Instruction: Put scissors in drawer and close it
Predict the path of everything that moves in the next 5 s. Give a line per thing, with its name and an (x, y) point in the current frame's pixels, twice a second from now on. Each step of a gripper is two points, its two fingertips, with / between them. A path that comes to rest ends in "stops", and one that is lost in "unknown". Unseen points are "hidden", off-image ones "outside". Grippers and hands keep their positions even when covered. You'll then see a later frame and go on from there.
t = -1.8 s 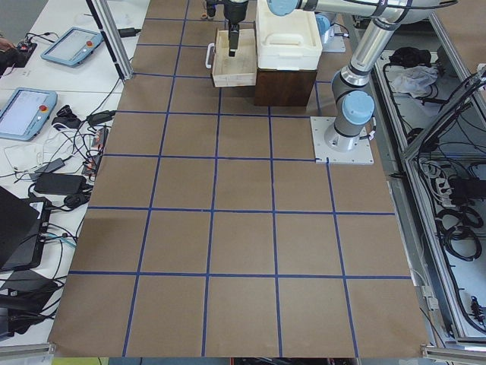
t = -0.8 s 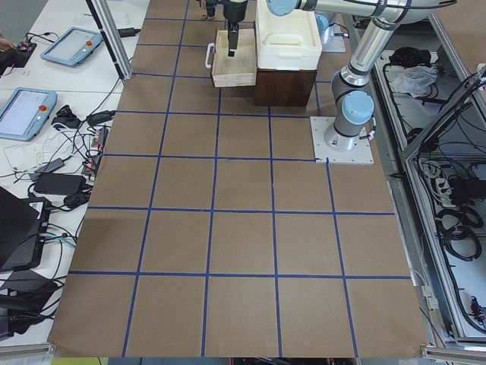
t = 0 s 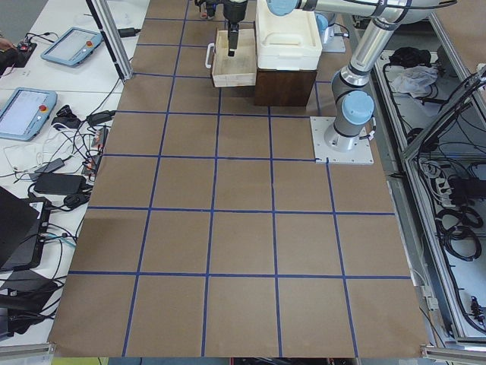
orange-handled scissors: (207, 13) (206, 12) (205, 10) (205, 8) (204, 4) (204, 7) (213, 25) (222, 39) (231, 48) (236, 55) (237, 57)
left gripper: (206, 11)/(210, 11) (205, 9)/(210, 9) (205, 8)/(209, 8) (204, 6)/(208, 6) (204, 2)/(207, 2) (204, 6)/(207, 6) (213, 23)/(217, 23) (222, 36)/(226, 36) (230, 45)/(234, 45) (234, 51)/(238, 51) (233, 46)/(238, 46)

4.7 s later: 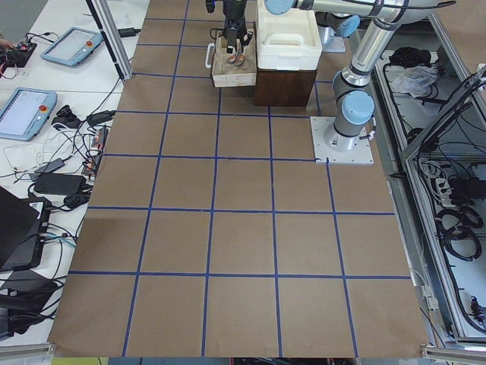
left gripper: (235, 52)/(239, 52) (232, 44)/(238, 44) (229, 35)/(237, 35) (227, 28)/(236, 28) outside outside outside outside outside outside outside
right gripper: (229, 53)/(230, 46) (225, 52)/(226, 45) (221, 50)/(222, 44) (215, 51)/(215, 44) (201, 57)/(203, 51) (188, 64)/(190, 57) (180, 70)/(181, 63) (187, 74)/(188, 67) (193, 79)/(194, 71) (197, 79)/(197, 71) (200, 77)/(200, 69)

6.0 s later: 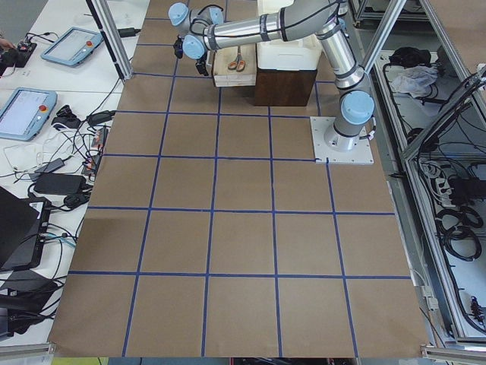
orange-handled scissors: (238, 61) (242, 61) (247, 60) (250, 60) hidden hidden hidden hidden hidden hidden hidden
wooden drawer with white handle: (235, 58) (241, 58) (247, 58) (251, 58) (255, 58) (259, 58) (263, 58) (264, 58) stops
right gripper: (206, 75)/(206, 68) (210, 75)/(210, 67) (214, 72)/(214, 65) (218, 71)/(218, 65) (222, 71)/(222, 65) (226, 71)/(226, 65) (230, 71)/(230, 64) (234, 70)/(234, 63) (237, 69)/(237, 62) (240, 67)/(240, 61) (243, 67)/(243, 60)

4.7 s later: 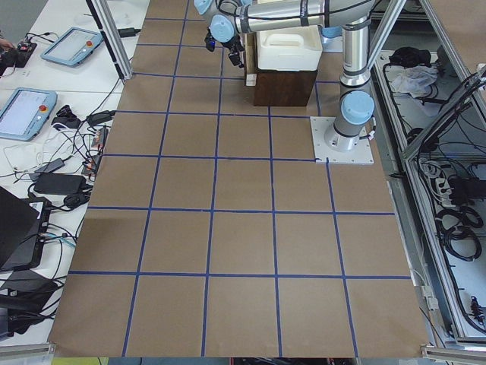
right gripper: (241, 67)/(241, 60) (244, 67)/(244, 61) (247, 68)/(247, 61) (250, 68)/(250, 61) (249, 67)/(249, 60) (243, 64)/(243, 57) (237, 61)/(237, 54) (231, 57)/(231, 50) (223, 52)/(224, 45) (215, 47)/(217, 40) (221, 48)/(222, 41)

